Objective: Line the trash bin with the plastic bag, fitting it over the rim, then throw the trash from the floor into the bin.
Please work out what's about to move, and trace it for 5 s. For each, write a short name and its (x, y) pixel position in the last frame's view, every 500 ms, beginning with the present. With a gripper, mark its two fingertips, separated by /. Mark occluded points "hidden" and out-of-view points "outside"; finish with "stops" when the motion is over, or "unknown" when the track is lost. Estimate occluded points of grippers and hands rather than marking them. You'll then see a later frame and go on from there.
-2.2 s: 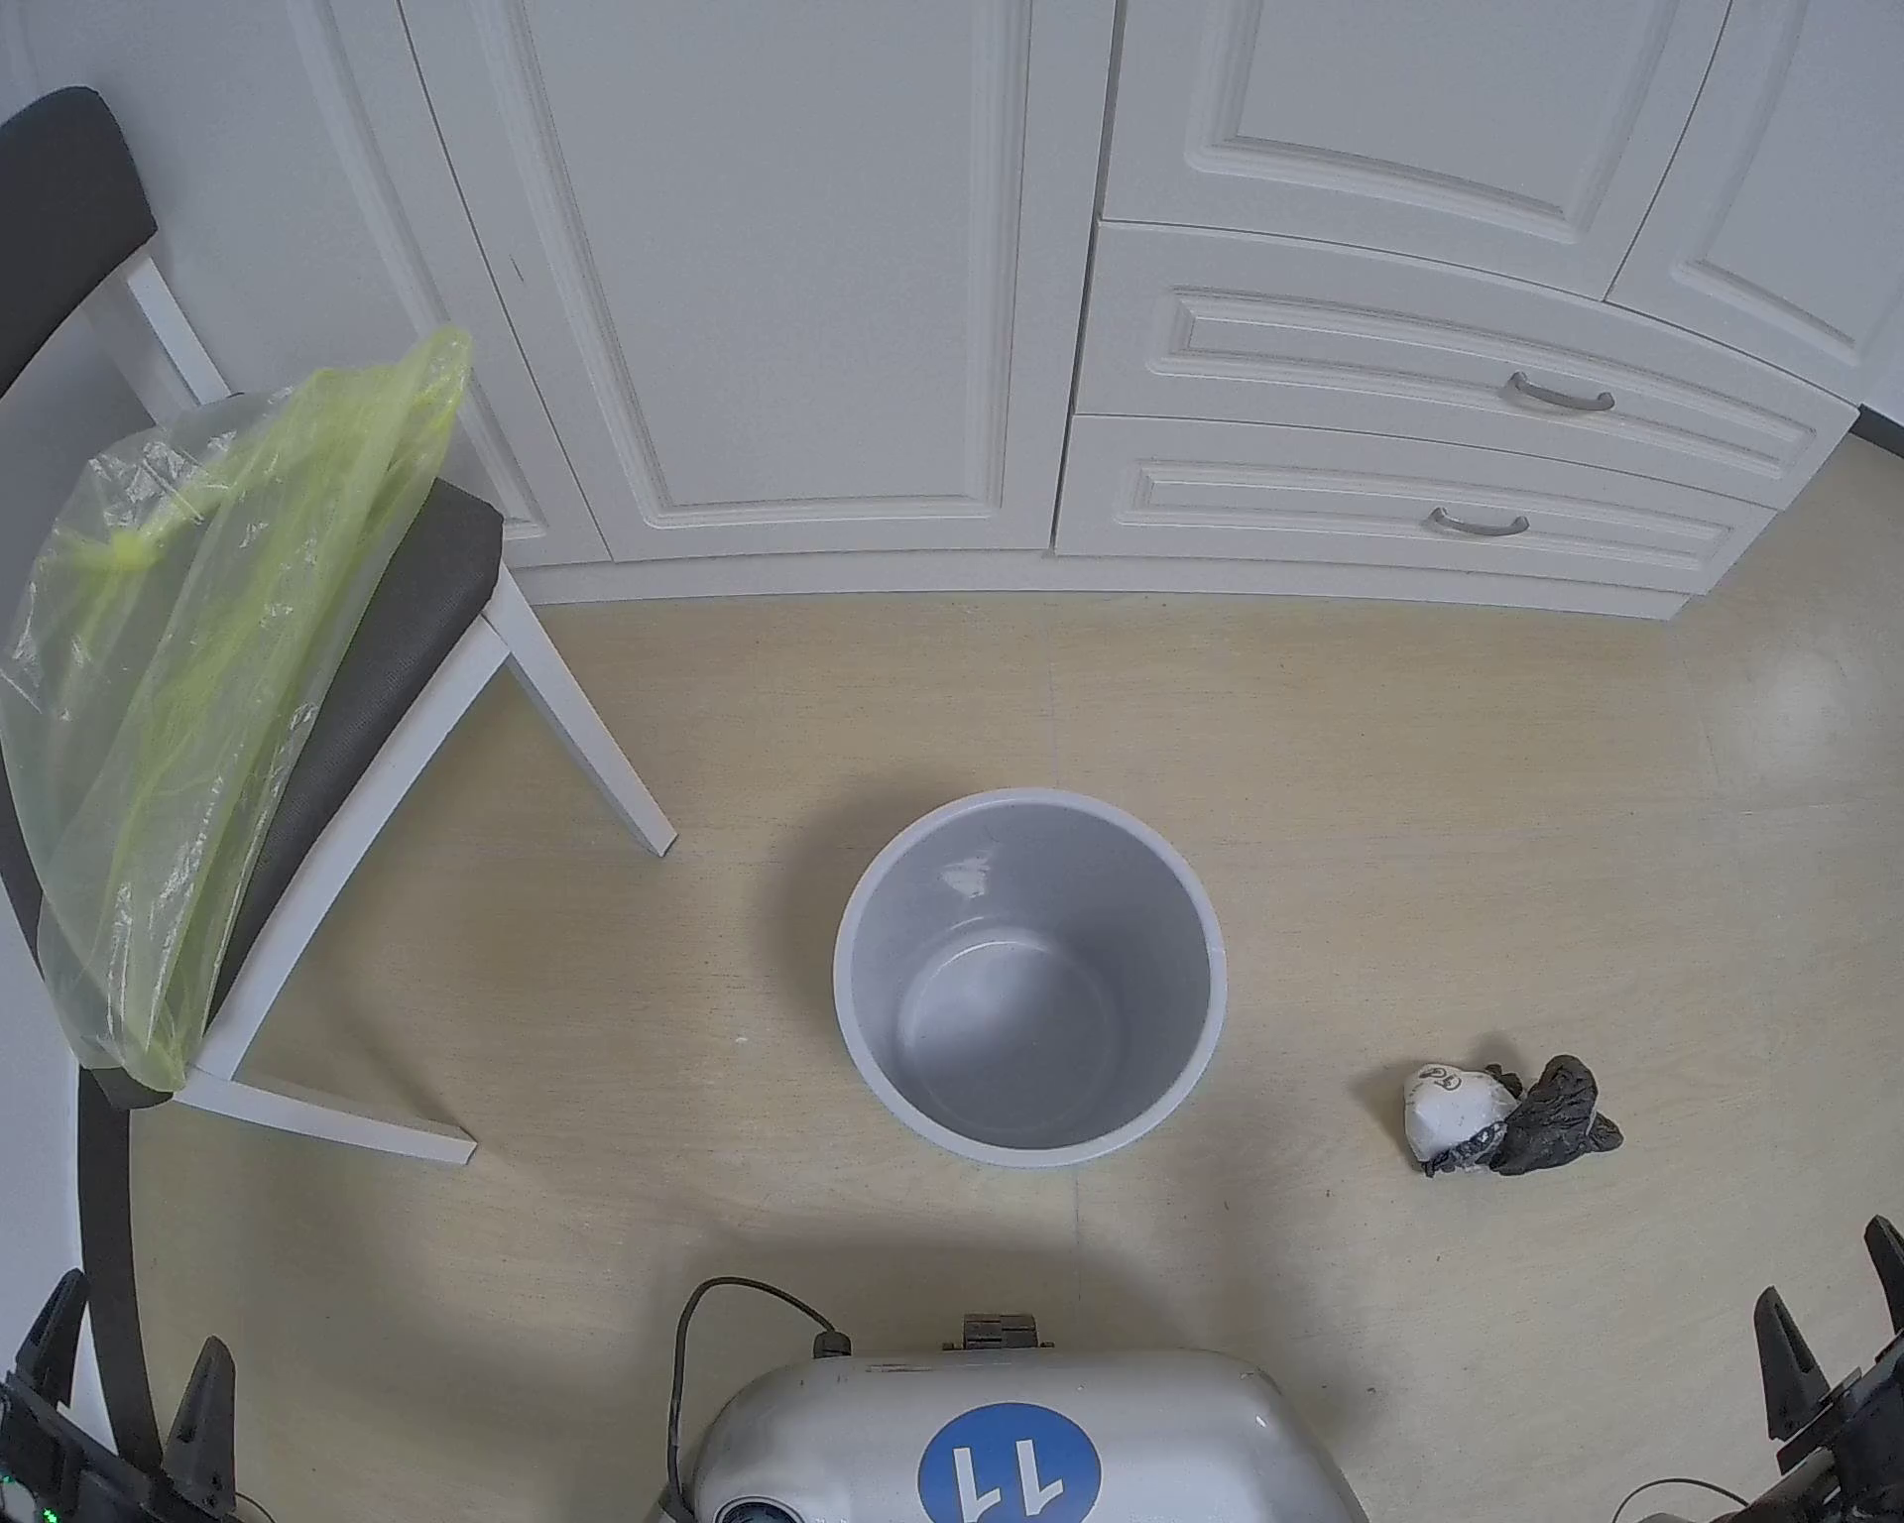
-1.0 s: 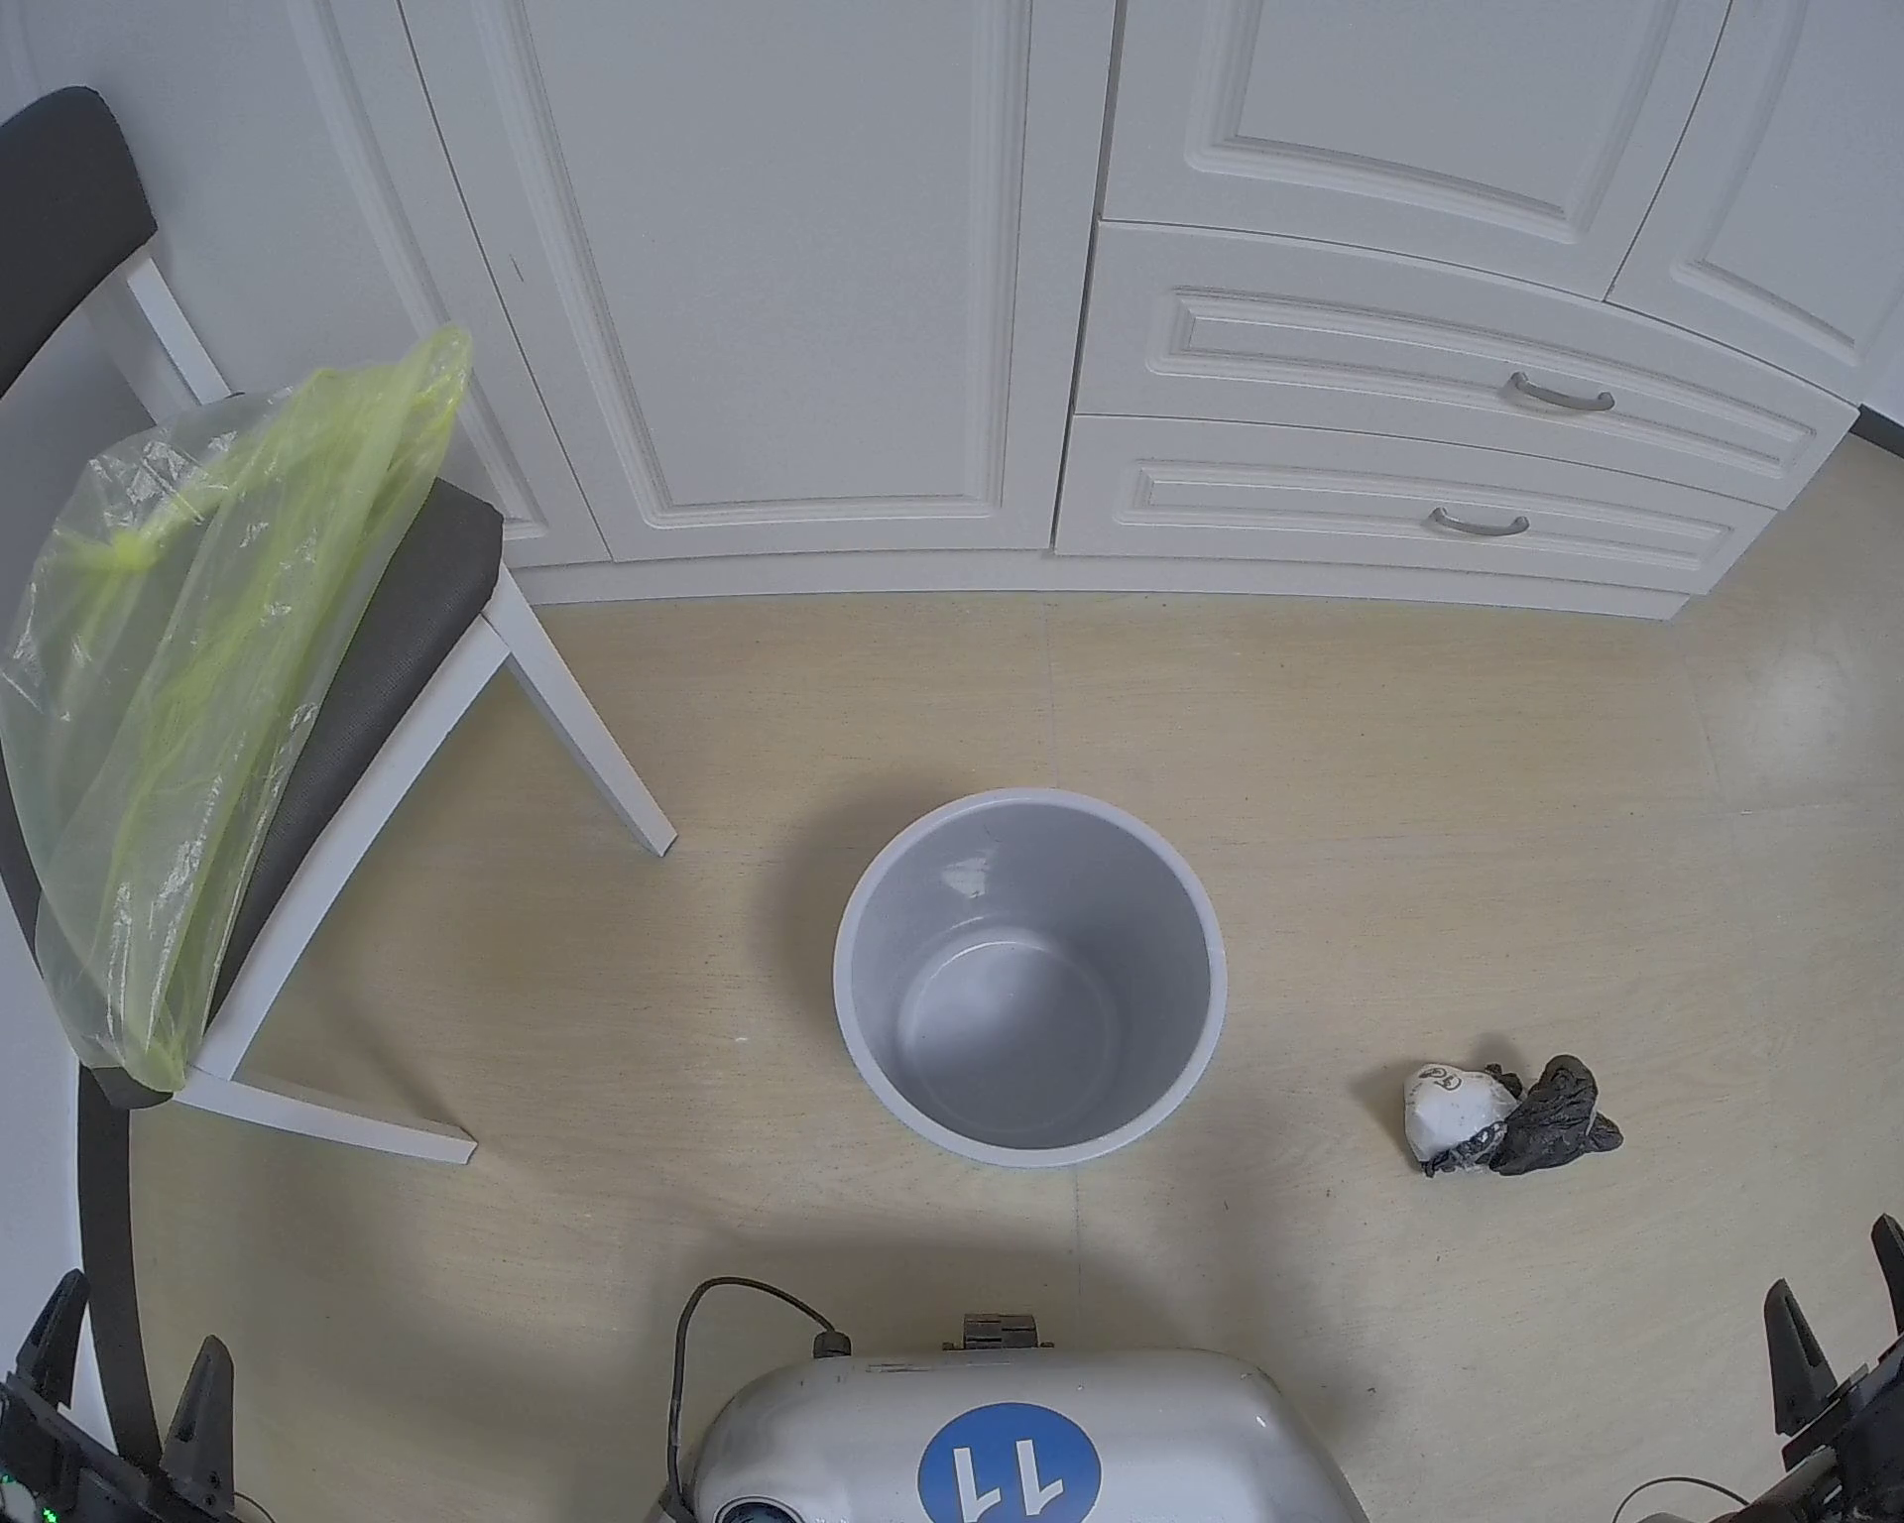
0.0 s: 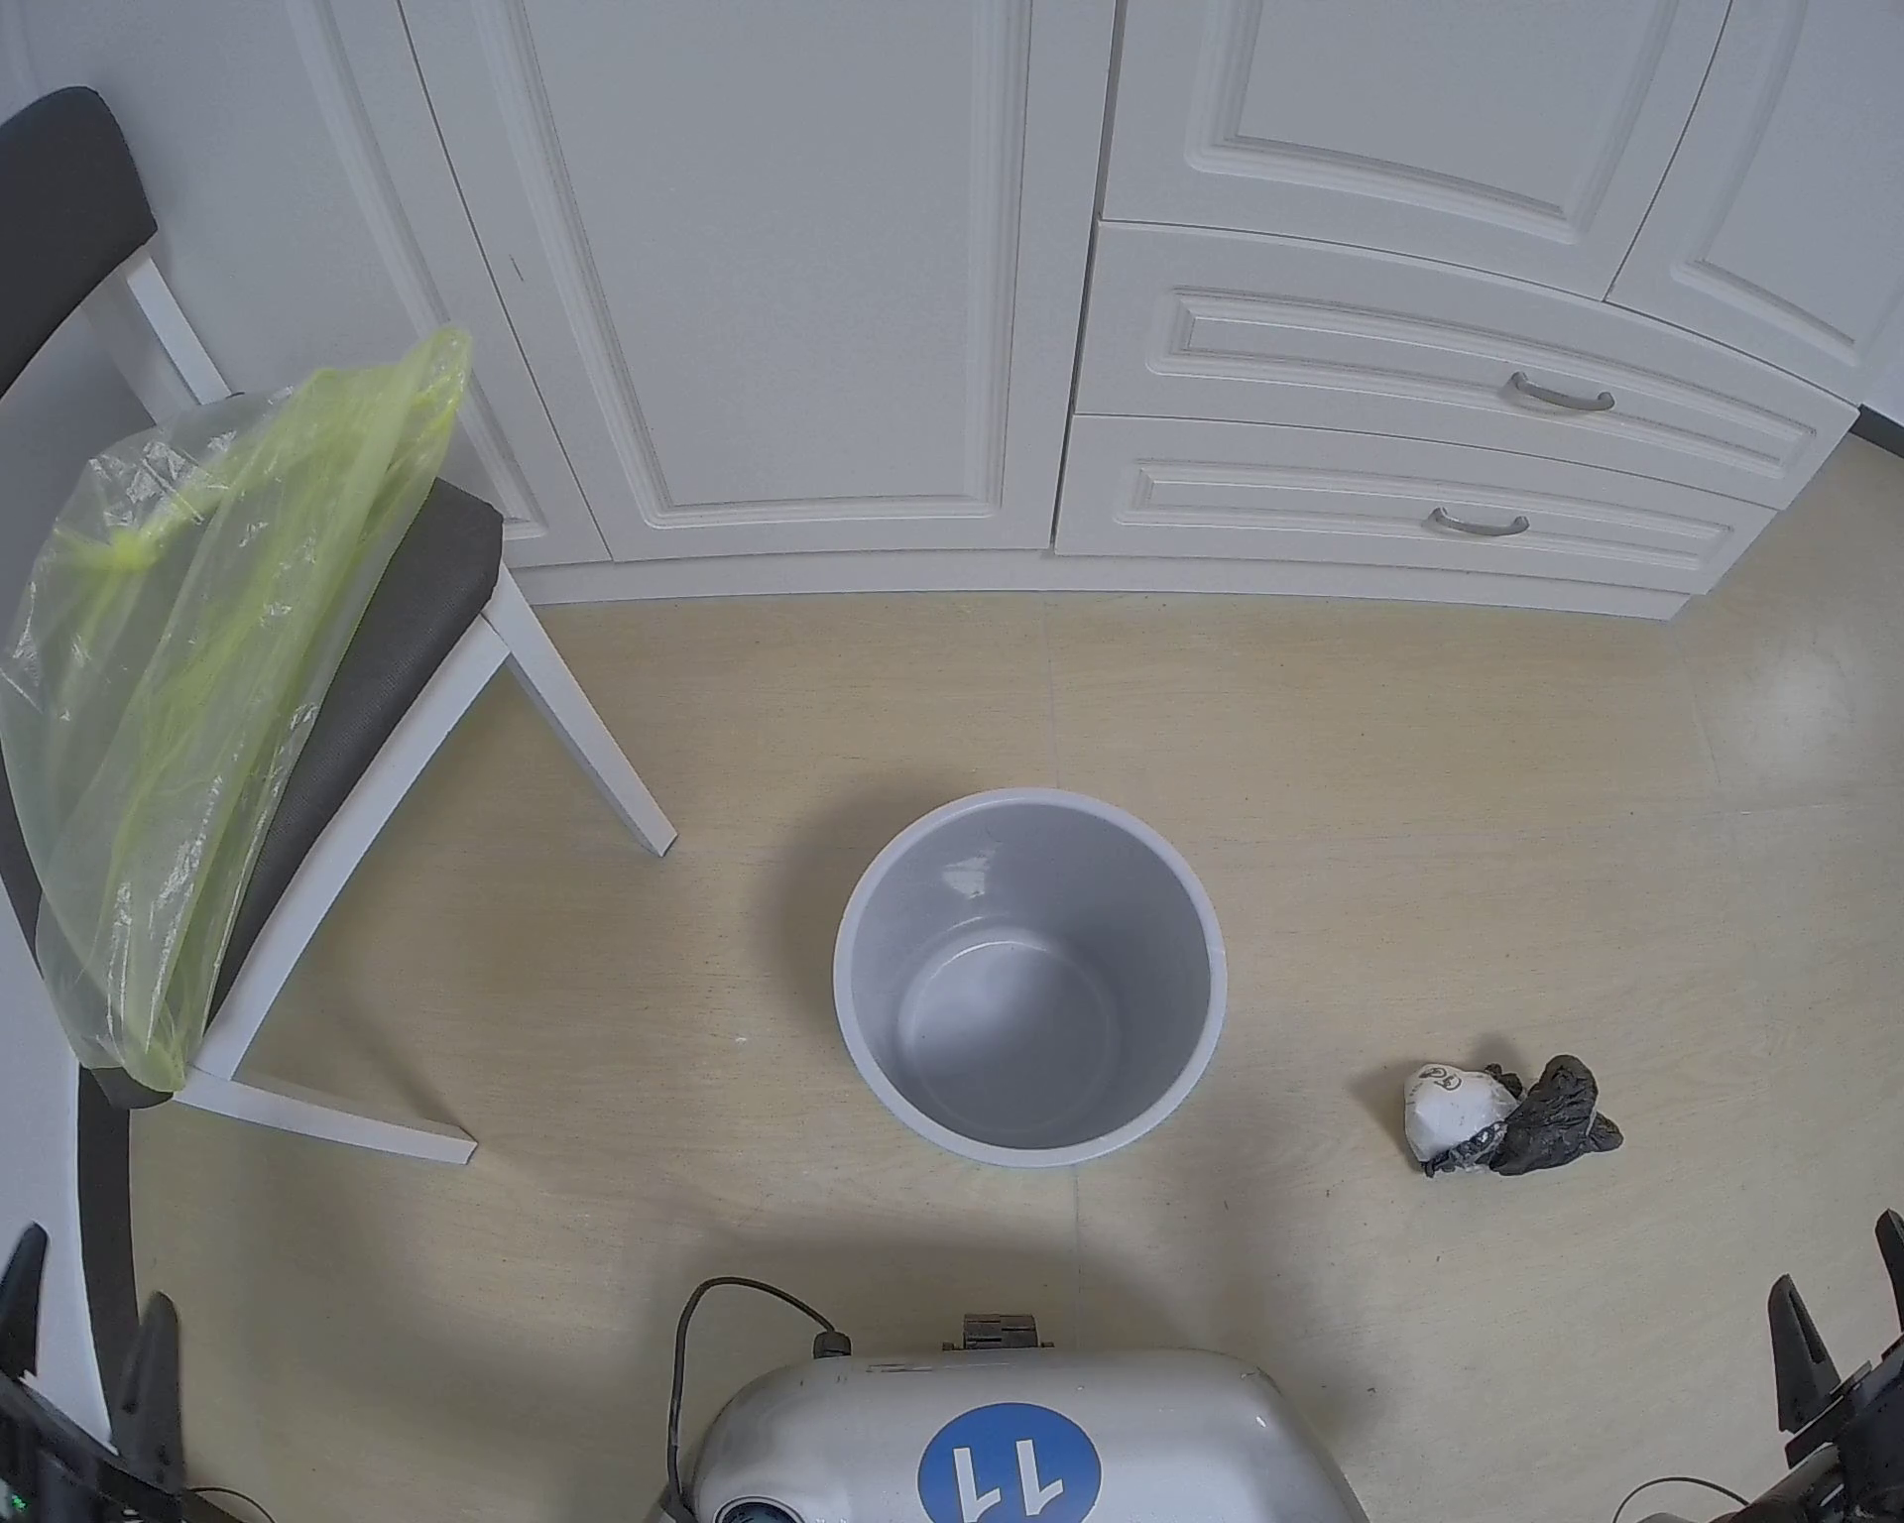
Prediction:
robot's left gripper: (45, 1239)/(167, 1305) outside/(53, 1206) (6, 1010)/(147, 1072) (36, 854)/(180, 978) (70, 805)/(208, 943) (70, 768)/(205, 895) (17, 687)/(142, 813) (28, 679)/(154, 803) (83, 703)/(209, 826) (97, 718)/(197, 811) (137, 727)/(145, 732)
robot's right gripper: (1778, 1288)/(1878, 1226) (1841, 1244)/outside (1860, 1080)/outside (1833, 1007)/outside (1833, 1027)/outside (1837, 1043)/outside (1839, 1046)/outside (1840, 1046)/outside (1840, 1048)/outside (1837, 1053)/outside (1832, 1062)/outside

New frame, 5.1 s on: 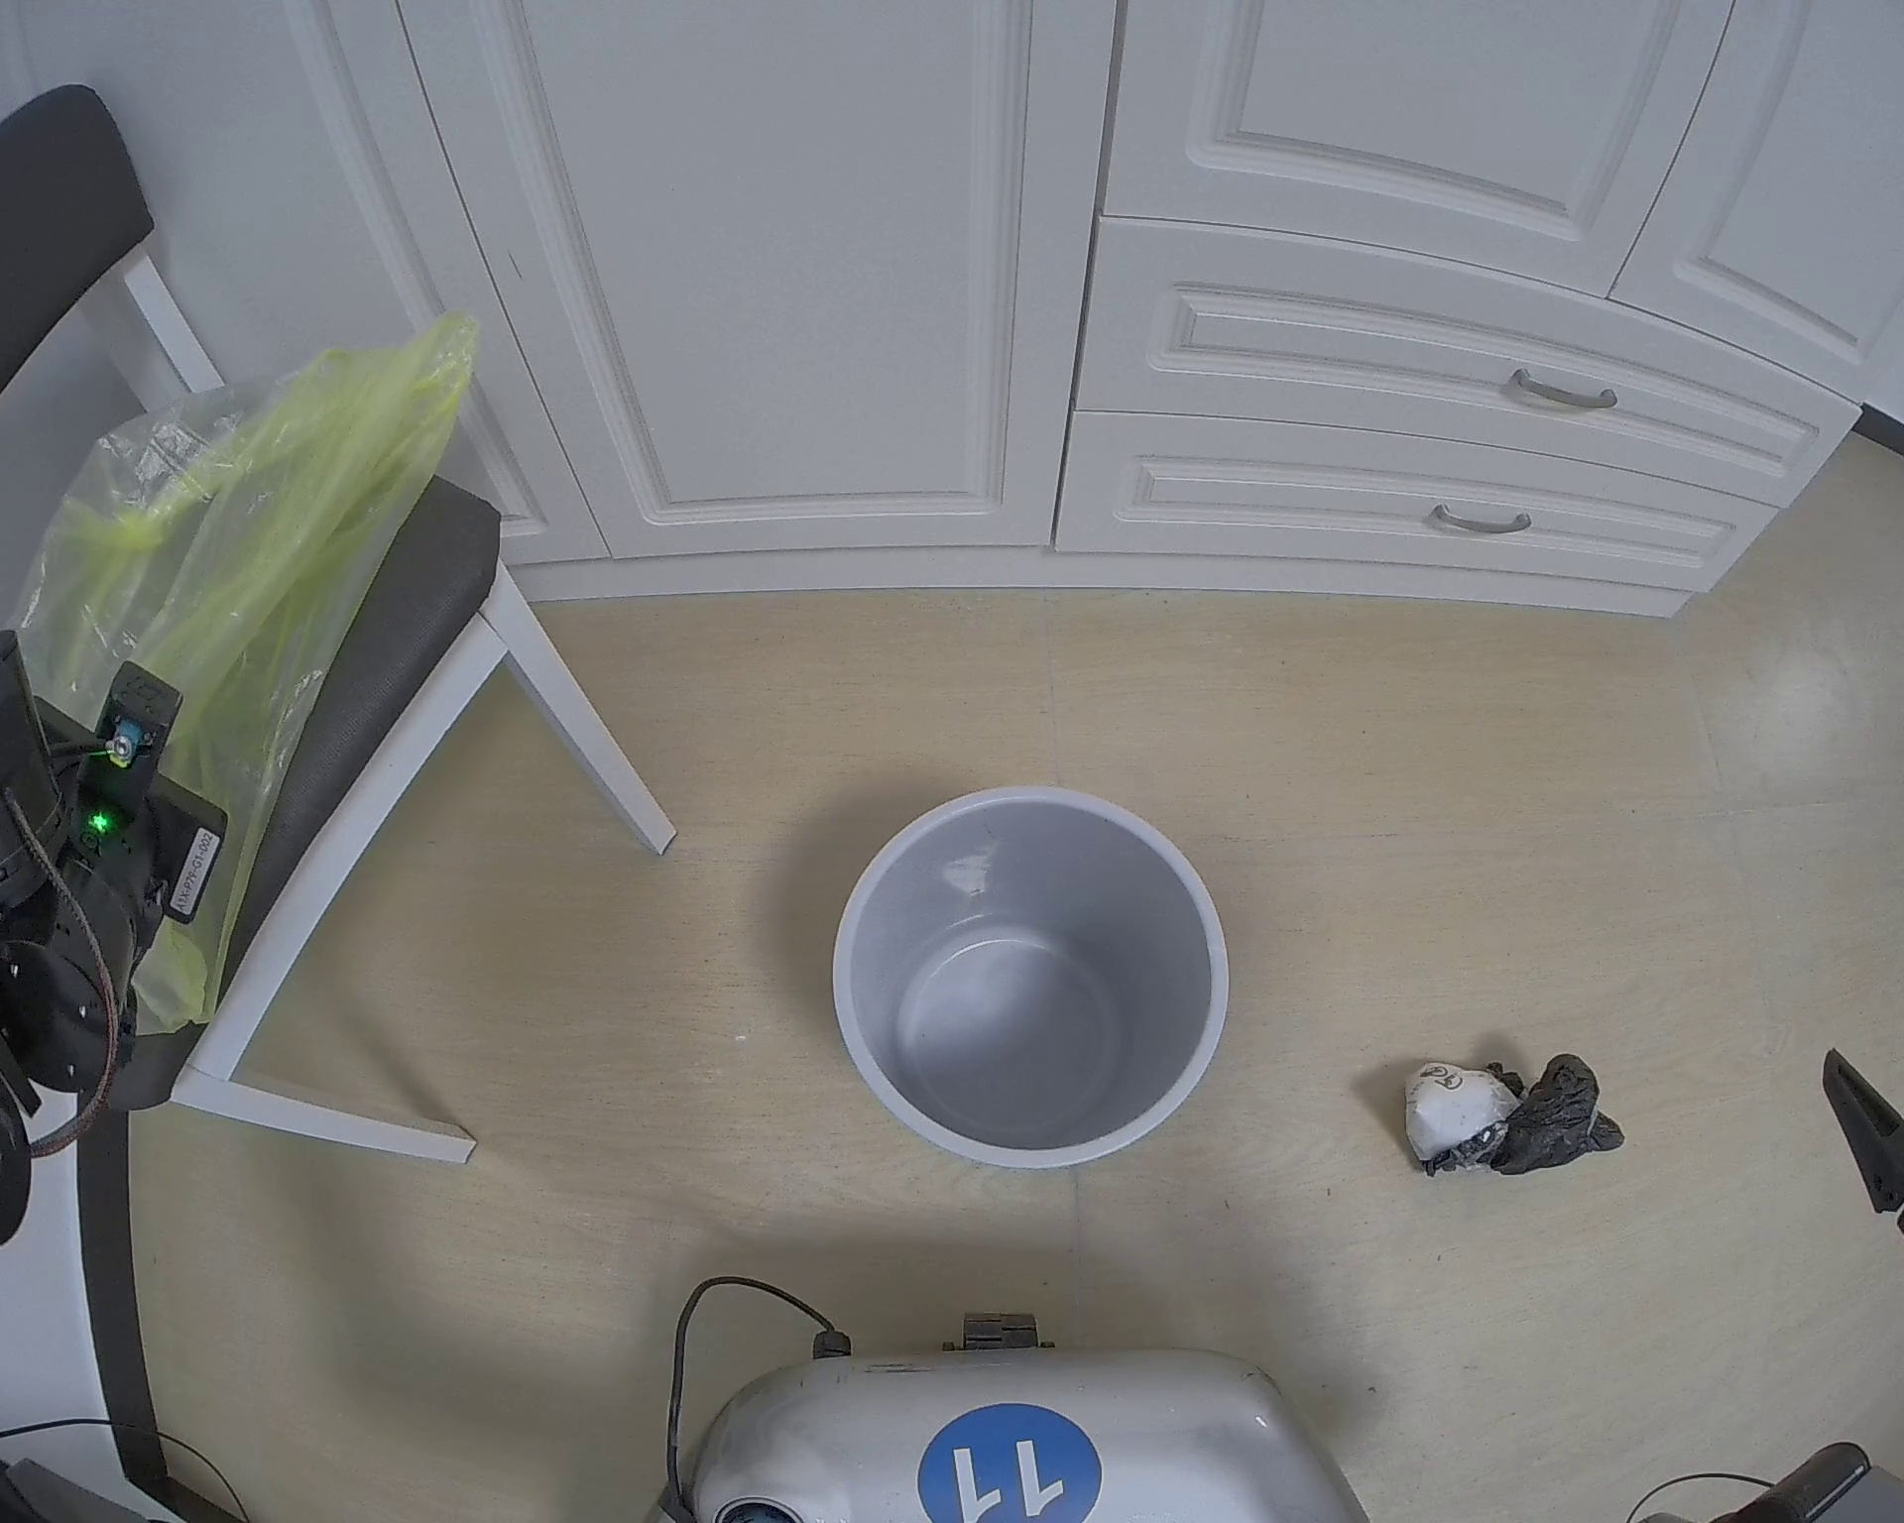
yellow plastic bag: (220, 645) (280, 660) (391, 676) (482, 720) (558, 820) (572, 894) (593, 958) (613, 996) (613, 996) (598, 996) (574, 988)
robot's left gripper: (139, 728)/(147, 733) (287, 736)/(297, 739) (367, 623)/(377, 623) (286, 501)/(292, 502) (230, 579)/(233, 585) (236, 644)/(238, 655) (283, 784)/(286, 802) (241, 816)/(242, 837) (142, 721)/(139, 740) (126, 712)/(122, 730) (108, 674)/(103, 691)
robot's right gripper: (1832, 1064)/outside (1813, 1082)/outside (1794, 960)/(1878, 853) (1624, 830)/(1689, 752) (1454, 804)/(1546, 780) (1306, 587)/(1441, 733) (1134, 688)/(1316, 825) (1031, 896)/(1233, 968) (1076, 1151)/(1276, 1102) (1047, 1020)/(1245, 1005) (993, 1005)/(1176, 997)

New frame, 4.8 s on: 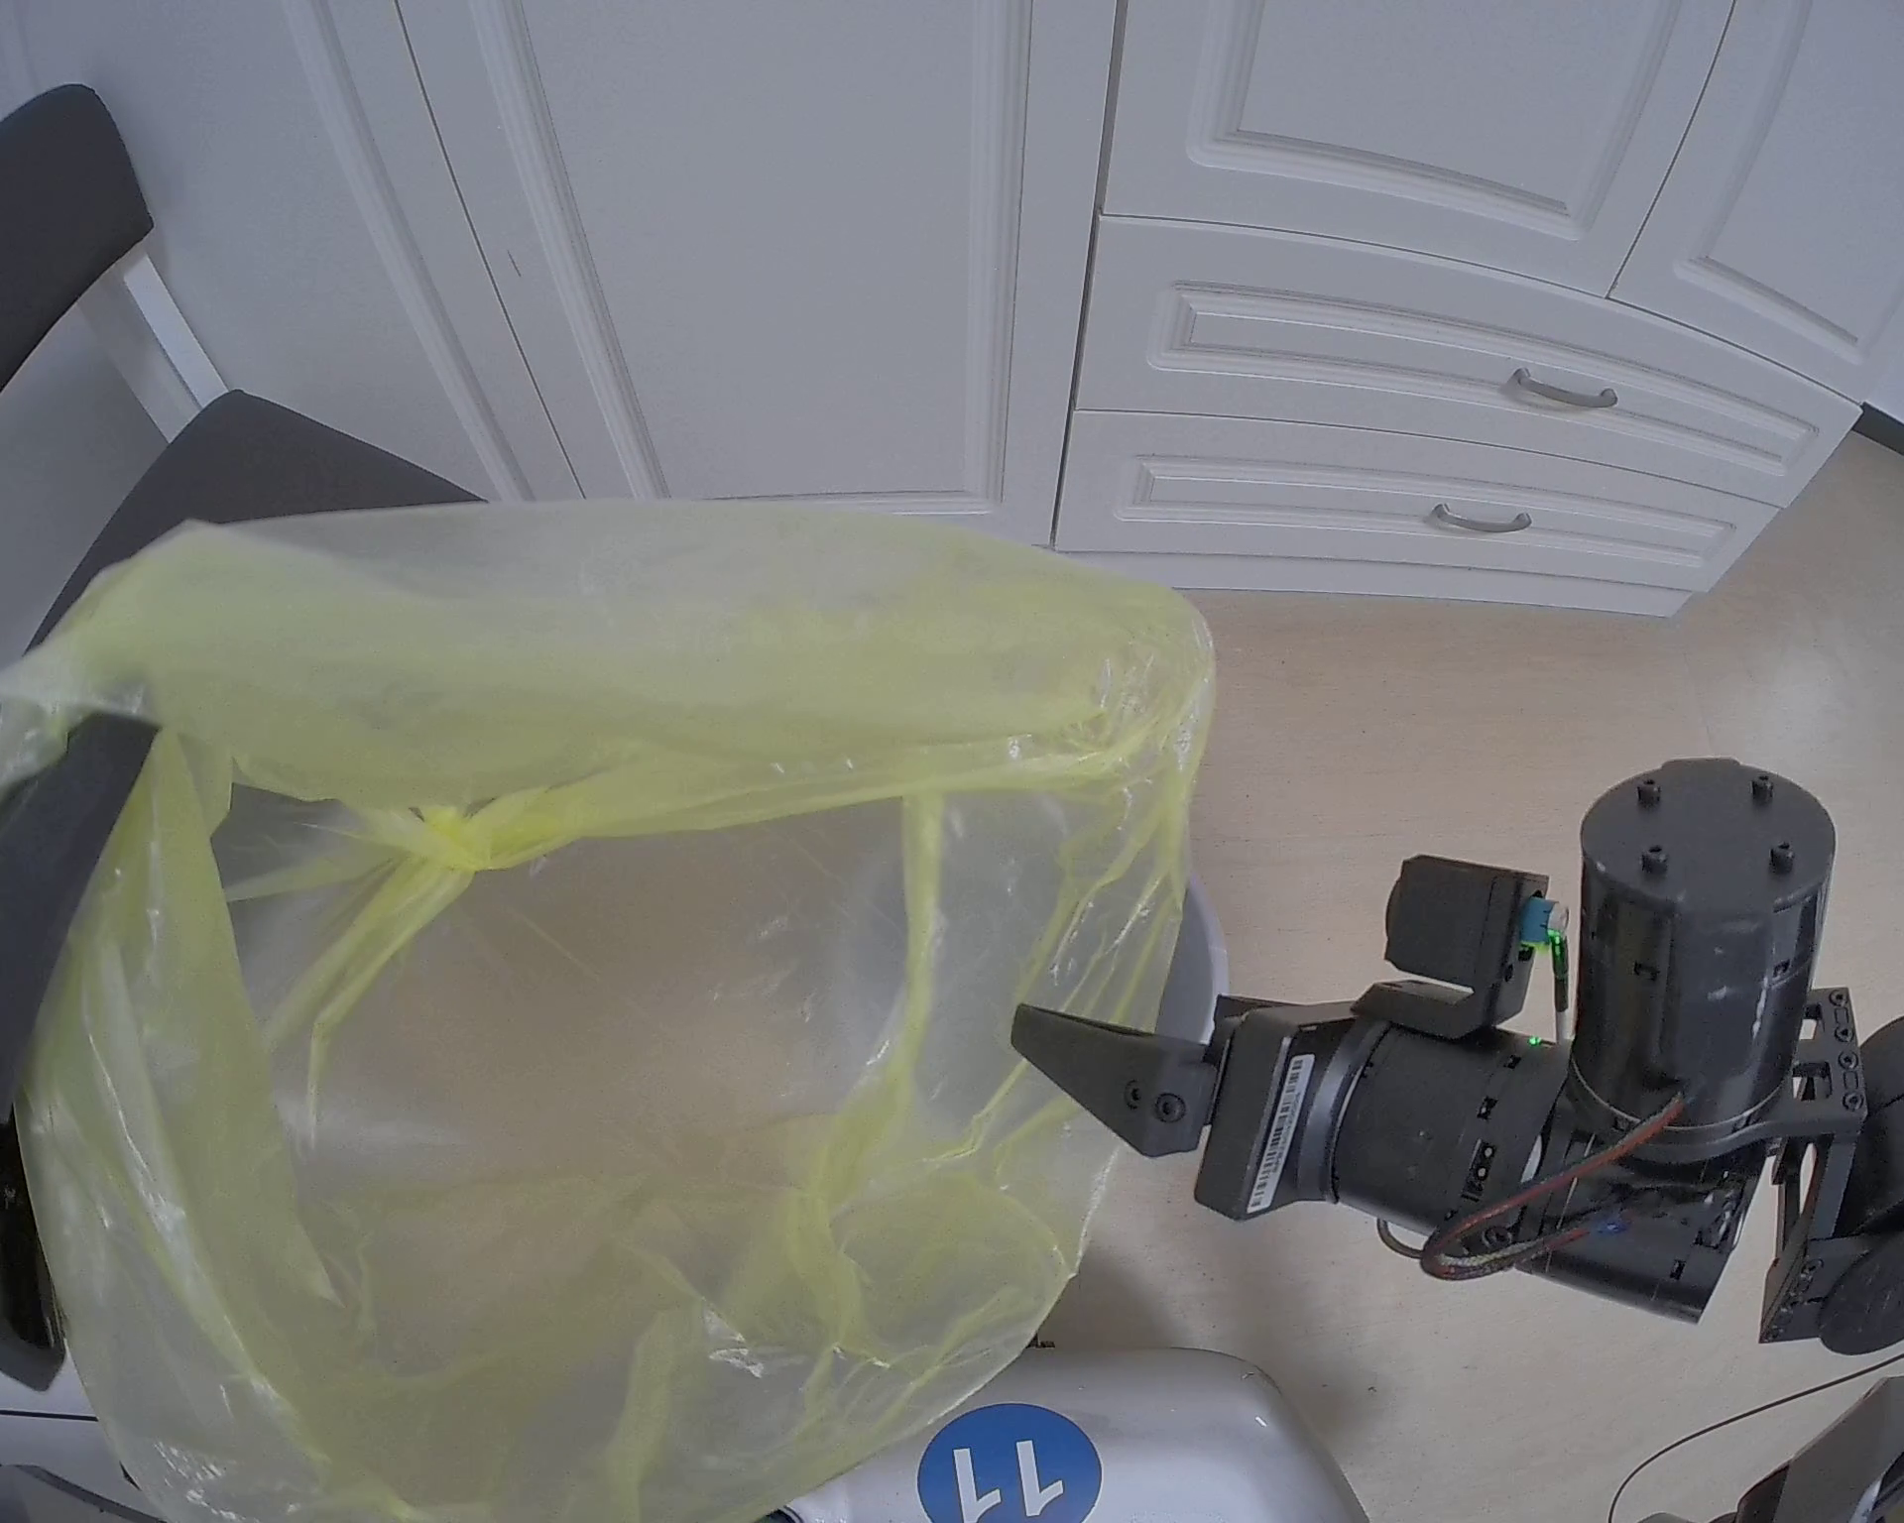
yellow plastic bag: (589, 996) (550, 976) (565, 952) (580, 967) (580, 974) (616, 980) (784, 990) (1053, 1023) (1185, 900) (1242, 815) (1186, 785)
robot's left gripper: (119, 692)/(114, 710) (98, 659)/(93, 676) (82, 606)/(76, 620) (83, 605)/(77, 620) (95, 613)/(90, 628) (131, 637)/(126, 653) (377, 742)/(381, 758) (766, 803)/(780, 810) (915, 685)/(929, 685) (784, 580)/(797, 578) (683, 587)/(694, 586)
robot's right gripper: (1026, 1036)/(1220, 1021) (955, 971)/(1114, 962) (894, 1150)/(1039, 1101) (888, 1103)/(1034, 1072) (861, 1055)/(1006, 1046) (962, 1015)/(970, 1015) (1113, 977)/(1121, 976) (1446, 1000)/(1453, 995) (1622, 892)/(1627, 888) (1642, 860)/(1649, 857) (1640, 854)/(1647, 851)

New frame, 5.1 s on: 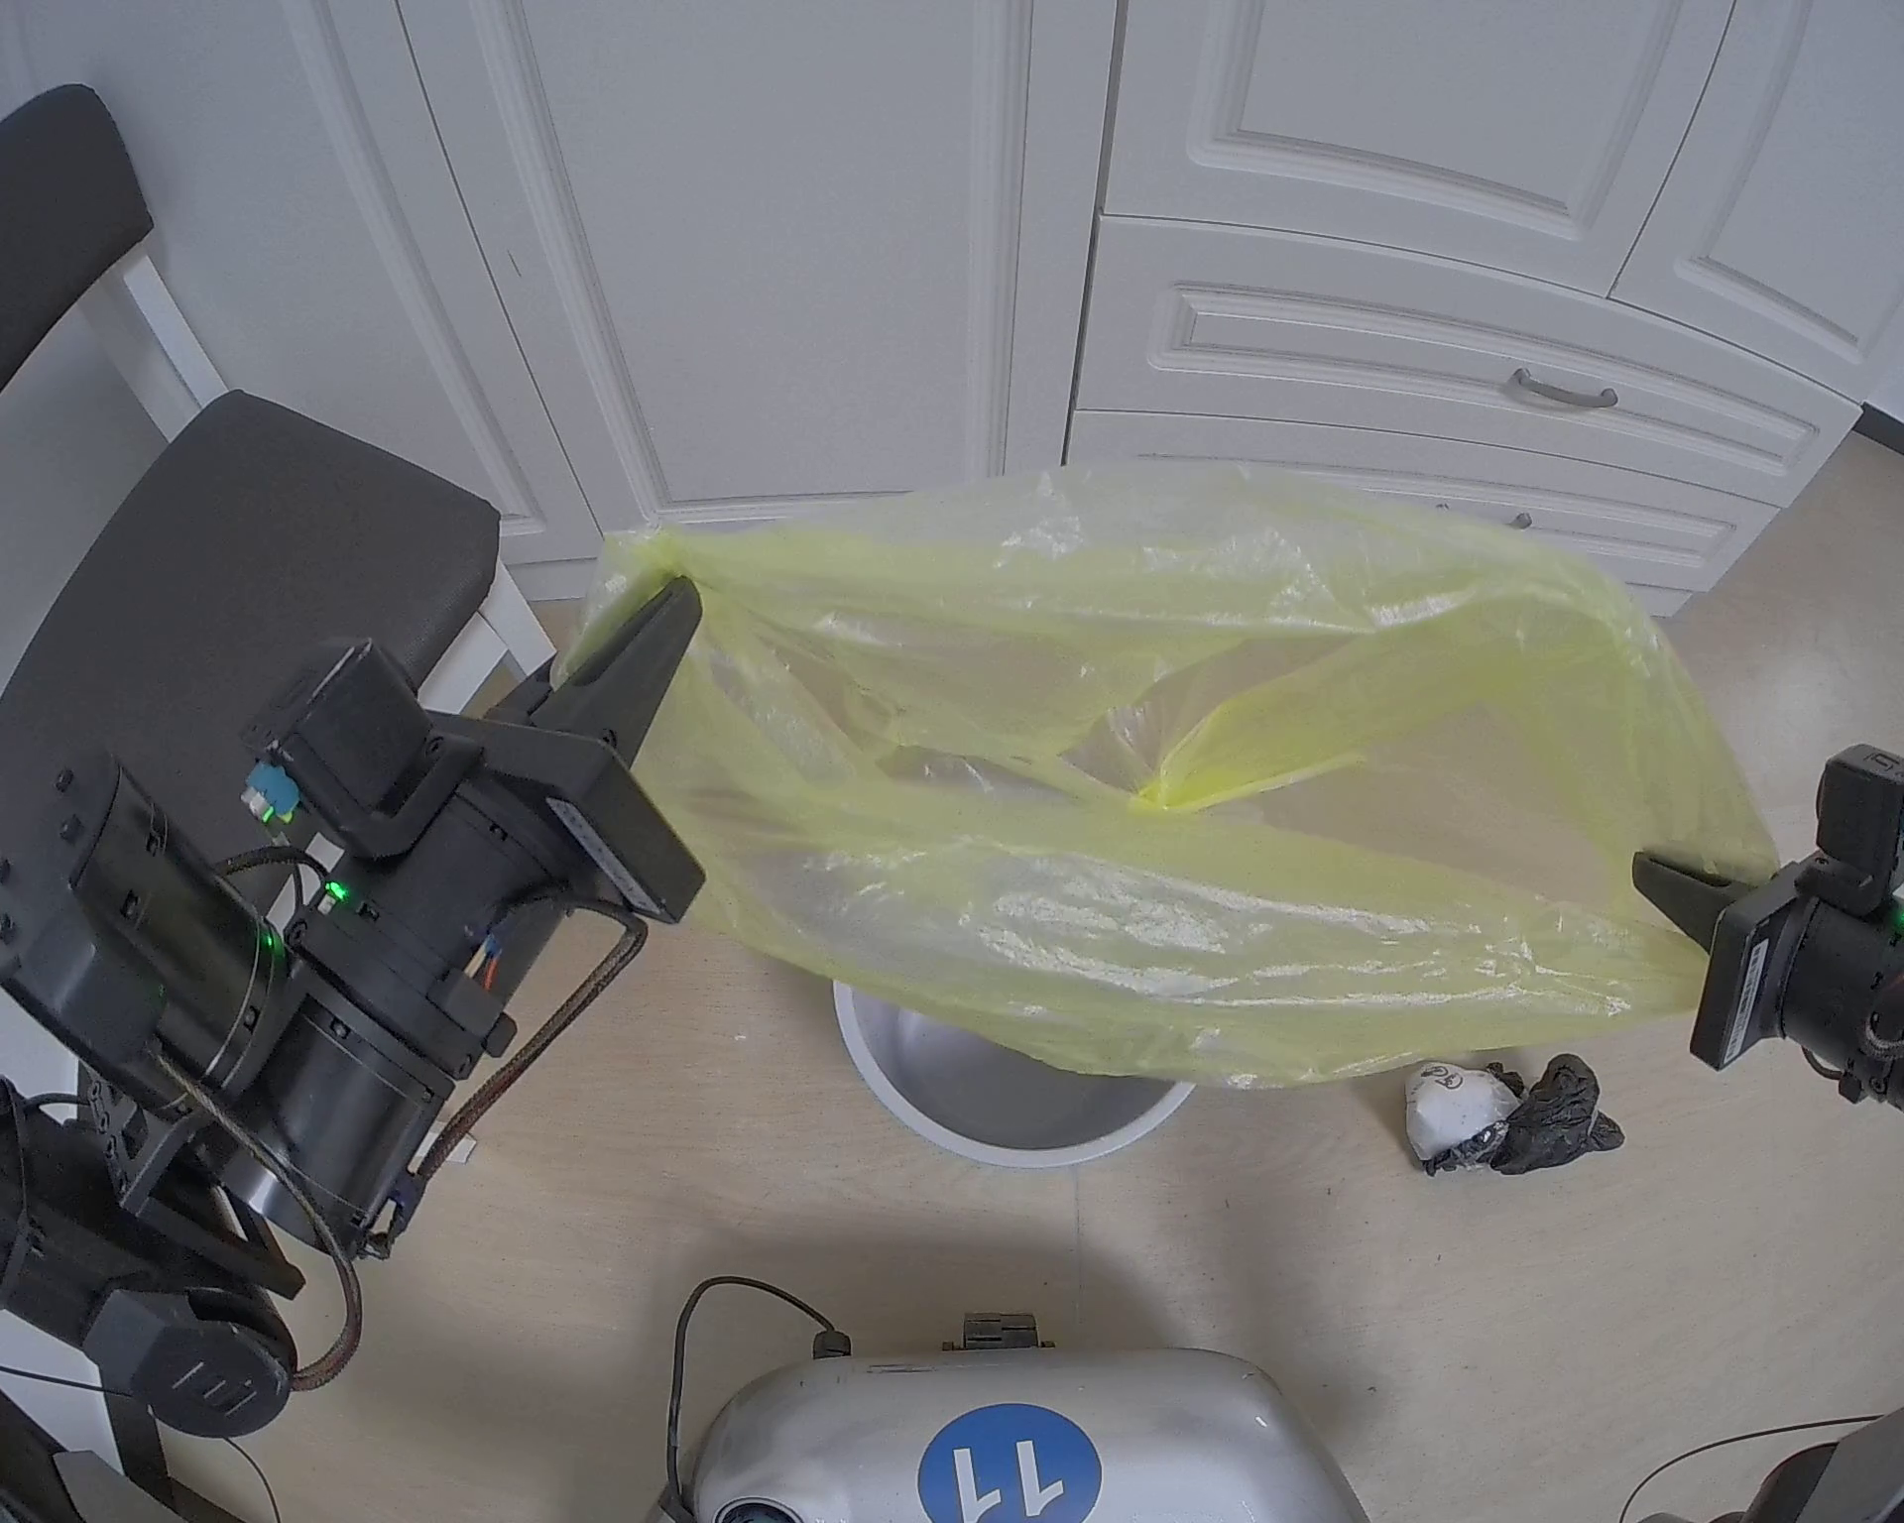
yellow plastic bag: (1175, 779) (1116, 886) (1127, 881) (1157, 872) (1188, 865) (1170, 870) (1141, 913) (1103, 873) (1071, 843) (1071, 922) (1071, 1000)
robot's left gripper: (675, 596)/(687, 596) (647, 678)/(659, 681) (646, 674)/(658, 676) (697, 681)/(709, 684) (759, 709)/(772, 712) (811, 733)/(823, 735) (833, 783)/(845, 785) (803, 690)/(812, 687) (765, 669)/(773, 665) (805, 854)/(813, 853) (793, 952)/(801, 953)
robot's right gripper: (1639, 875)/(1646, 871) (1640, 952)/(1648, 947) (1649, 959)/(1656, 953) (1641, 951)/(1648, 946) (1601, 871)/(1609, 867) (1474, 904)/(1483, 900) (1384, 1000)/(1392, 995) (1356, 939)/(1363, 937) (1283, 875)/(1290, 875) (1318, 968)/(1325, 966) (1370, 1097)/(1376, 1095)

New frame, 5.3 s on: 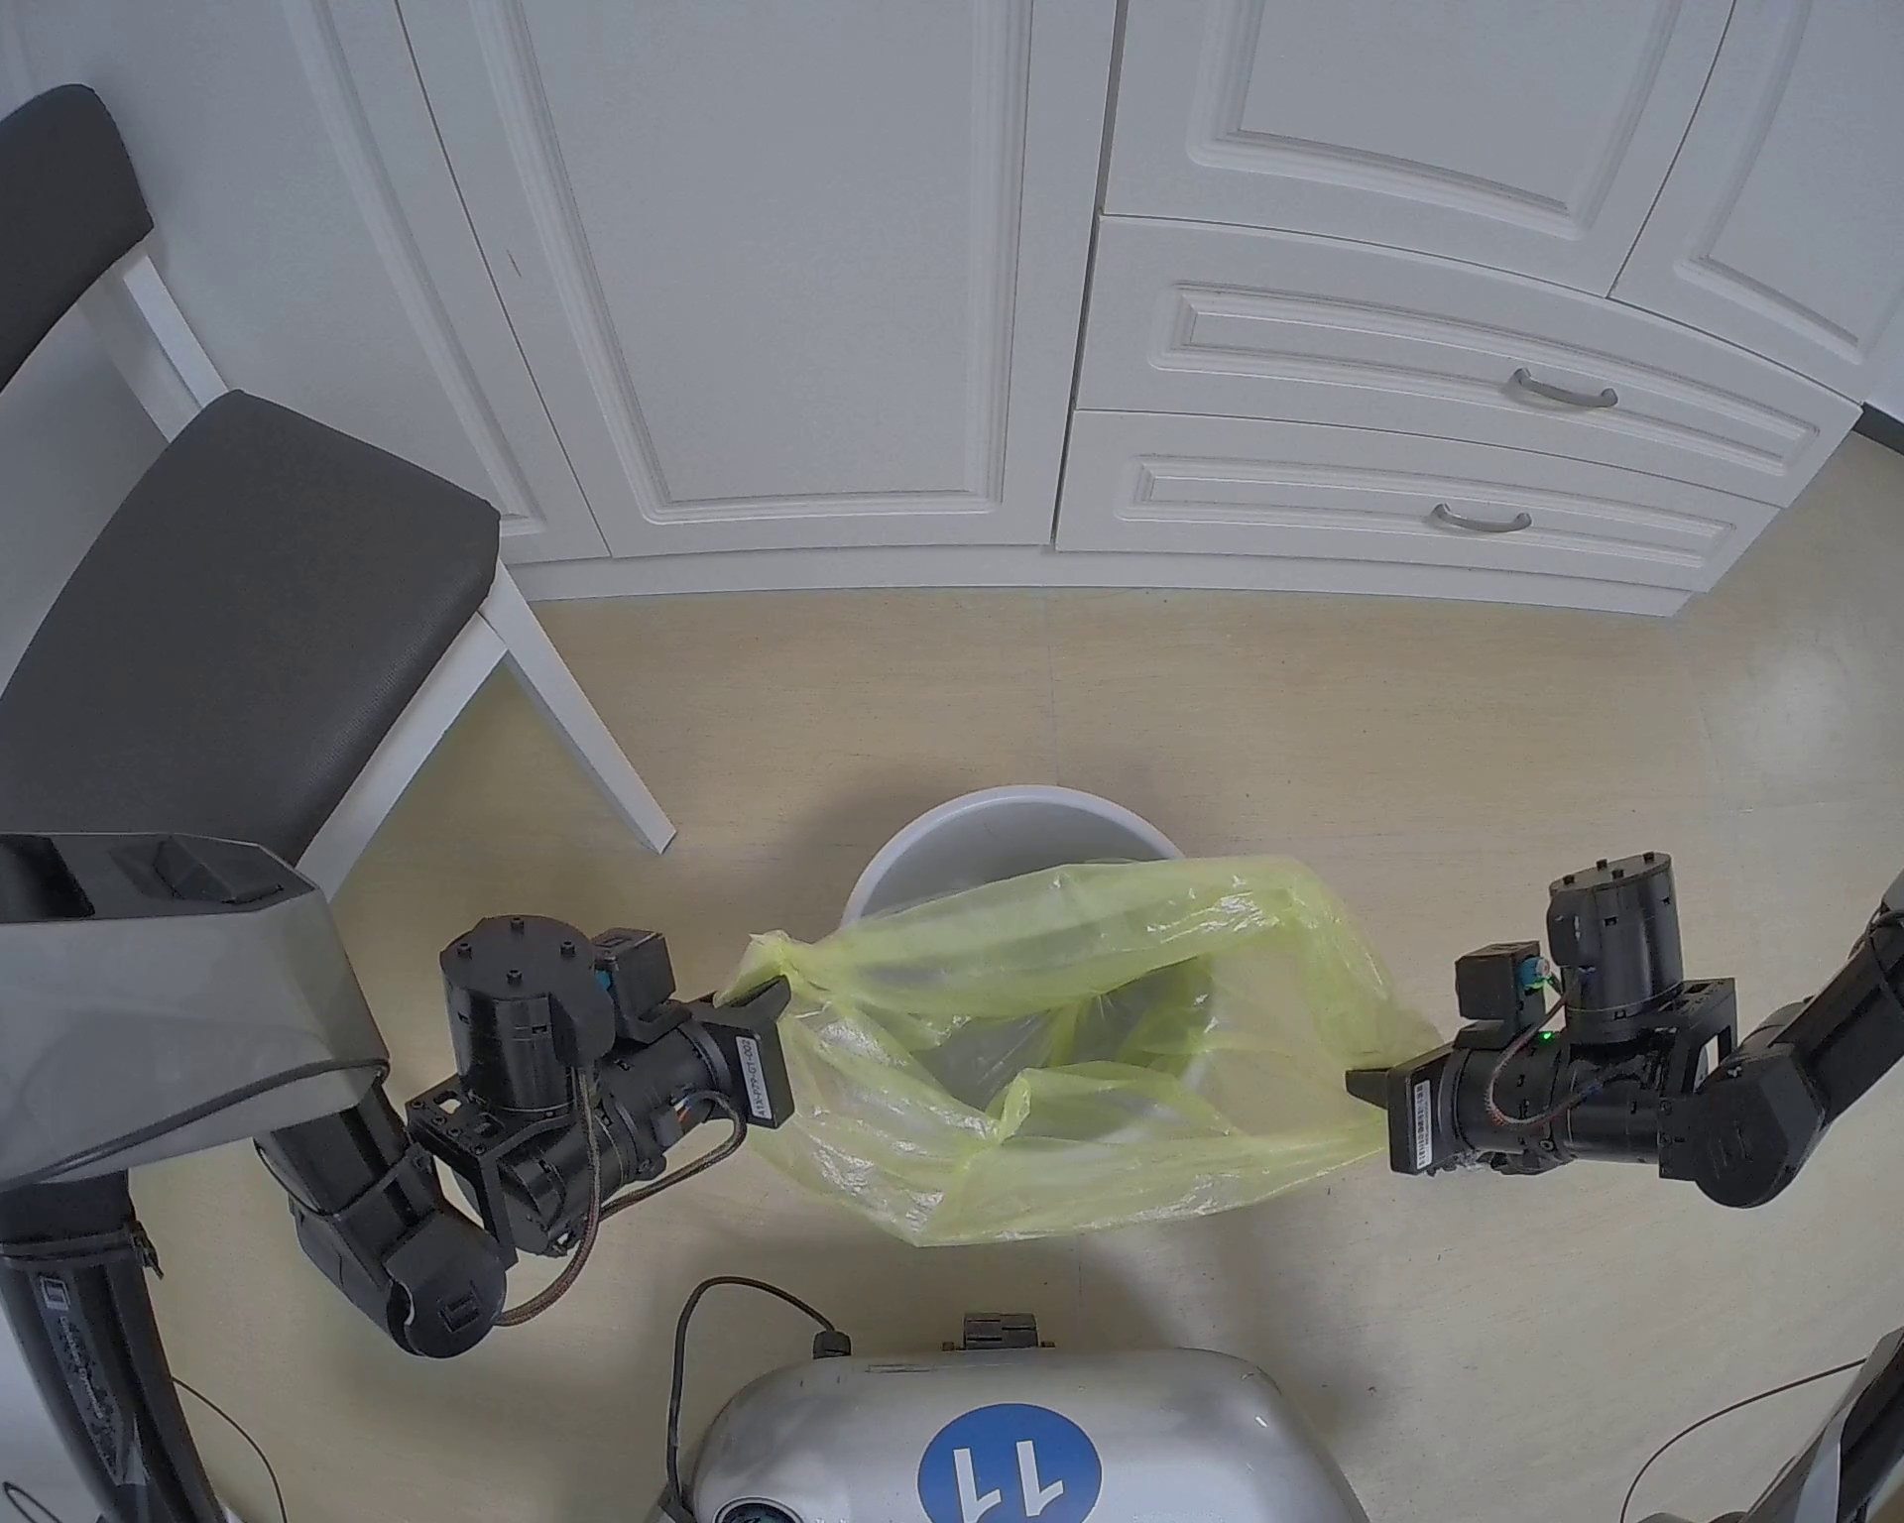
yellow plastic bag: (1071, 1047) (1037, 1055) (1020, 1038) (1033, 1068) (1043, 1054) (1022, 1031) (1034, 1013) (1047, 1003) (1047, 1005) (1044, 1005) (1032, 989)
robot's left gripper: (776, 986)/(784, 987) (771, 952)/(779, 952) (740, 916)/(748, 917) (756, 940)/(764, 941) (746, 916)/(754, 917) (706, 904)/(713, 904) (718, 878)/(726, 879) (769, 853)/(777, 853) (726, 883)/(844, 887) (702, 893)/(857, 909) (701, 905)/(857, 925)
robot's right gripper: (1353, 1089)/(1359, 1086) (1286, 1108)/(1292, 1105) (1290, 1146)/(1296, 1142) (1255, 1193)/(1347, 1131) (1282, 1215)/(1357, 1108) (1430, 1183)/(1438, 1077) (1423, 1119)/(1461, 1003) (1274, 1119)/(1391, 988) (1201, 1190)/(1326, 1062) (1198, 1176)/(1323, 1065) (1241, 1086)/(1275, 1062)

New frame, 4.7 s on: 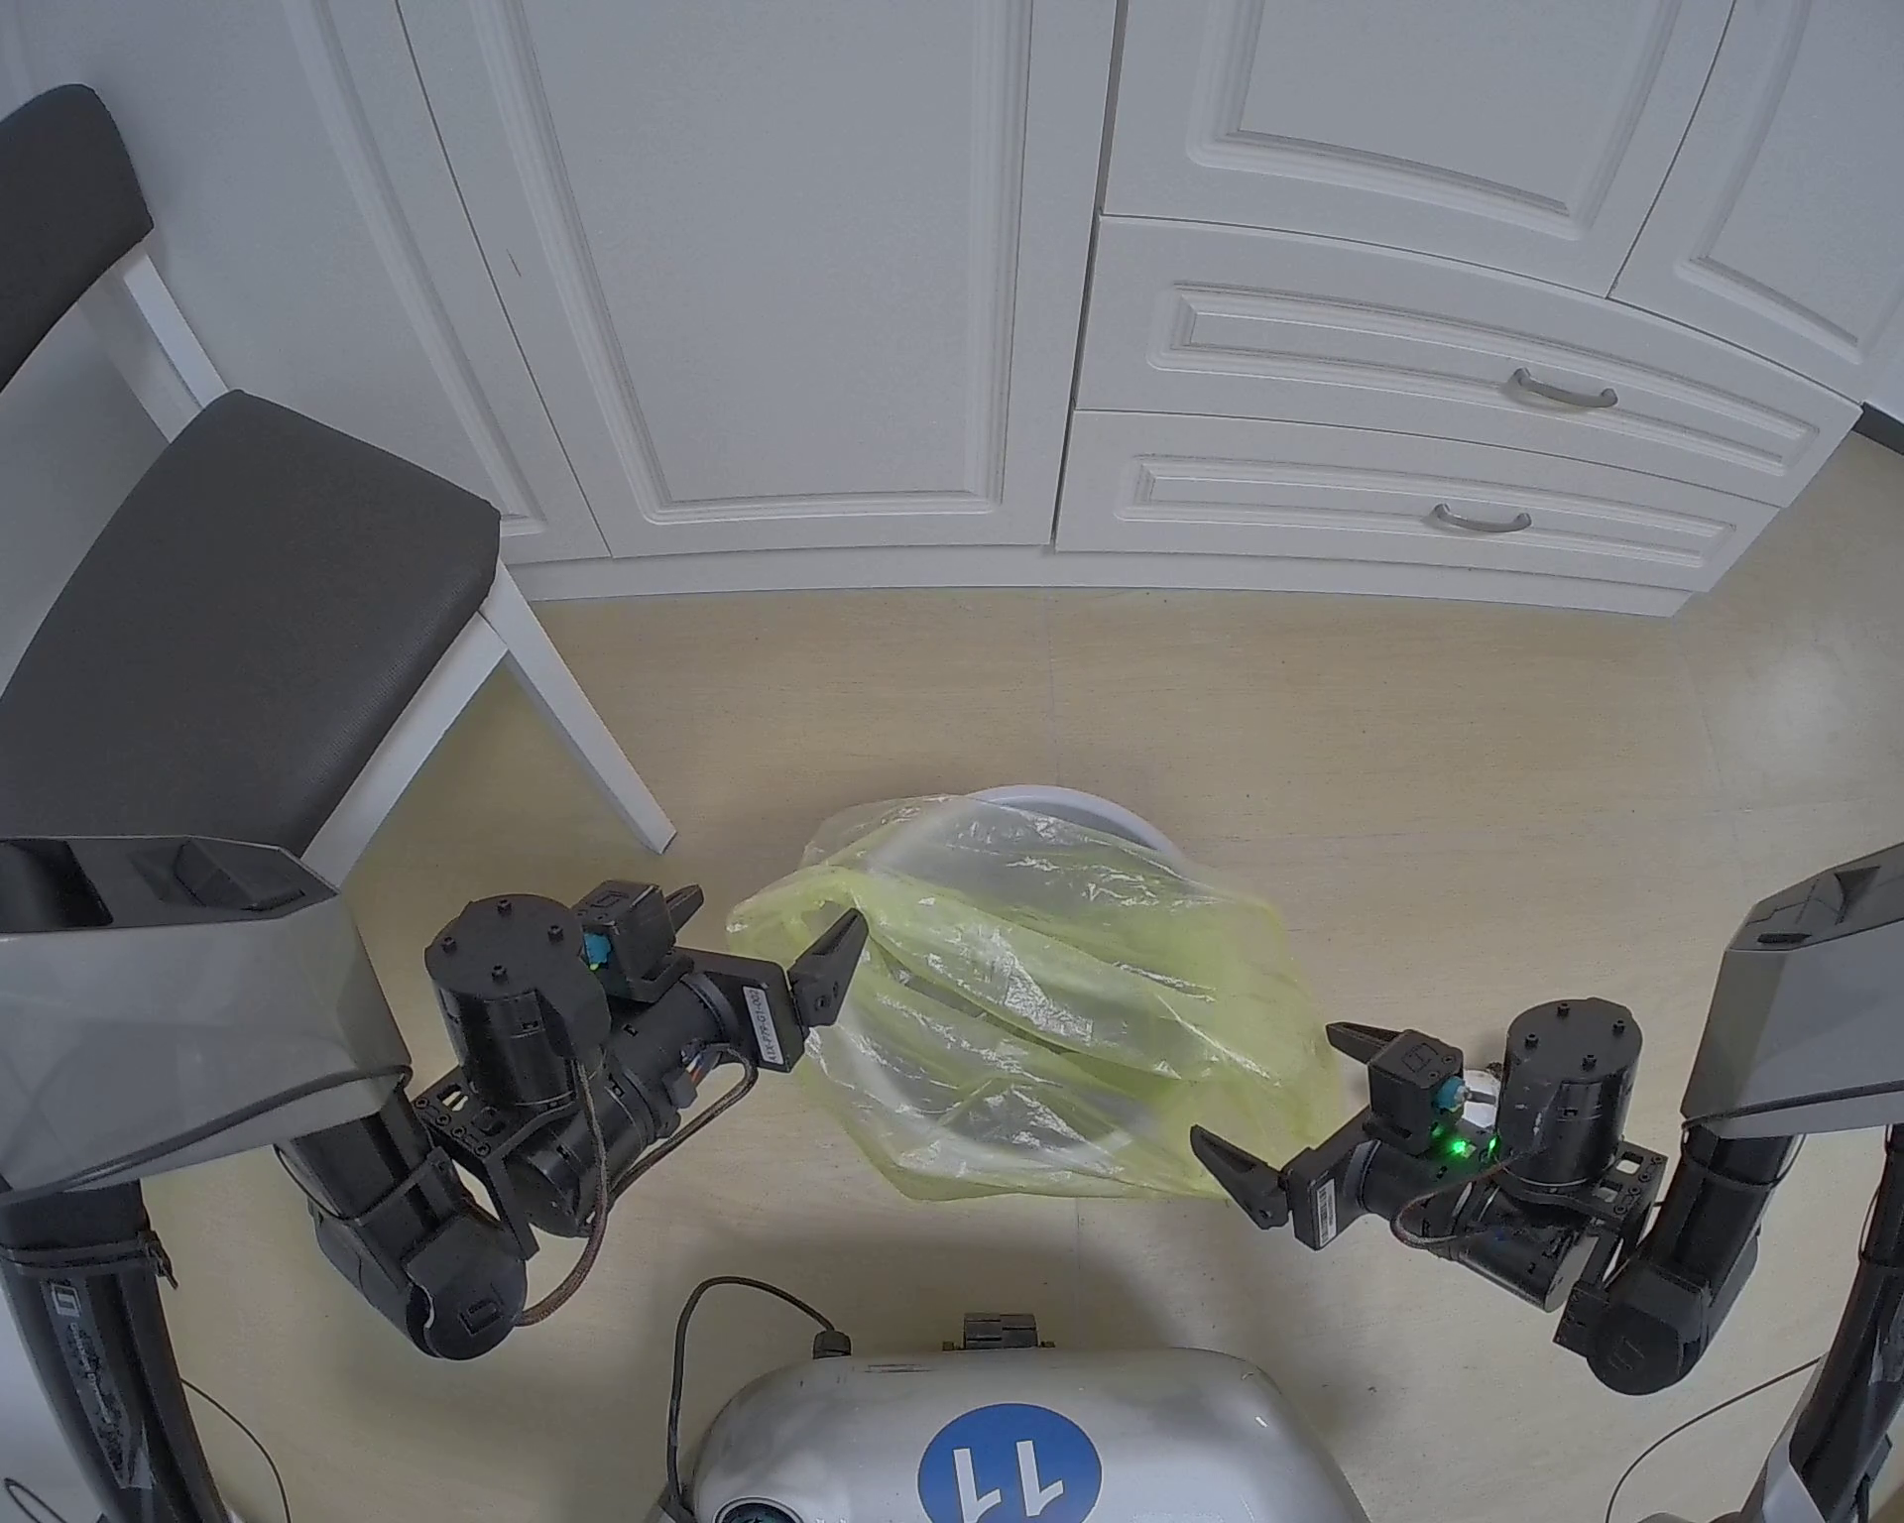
yellow plastic bag: (1041, 1005) (1025, 978) (1009, 951) (996, 932) (1034, 916) (1067, 927) (1072, 916) (1057, 924) (1047, 968) (1062, 994) (1050, 999)
robot's left gripper: (701, 899)/(856, 919) (692, 926)/(849, 961) (643, 915)/(785, 987) (488, 865)/(595, 923) (492, 853)/(599, 906) (526, 856)/(652, 903) (541, 856)/(669, 906) (560, 868)/(689, 922) (566, 876)/(695, 932) (592, 899)/(730, 953) (725, 889)/(878, 959)
robot's right gripper: (1202, 1144)/(1331, 1045) (1229, 1054)/(1236, 1049) (1079, 806)/(1086, 804) (1051, 692)/(1059, 691) (1197, 682)/(1204, 682) (1283, 726)/(1289, 727) (1292, 669)/(1299, 670) (1263, 616)/(1271, 618) (1314, 777)/(1322, 776) (1342, 896)/(1349, 893) (1272, 952)/(1408, 896)

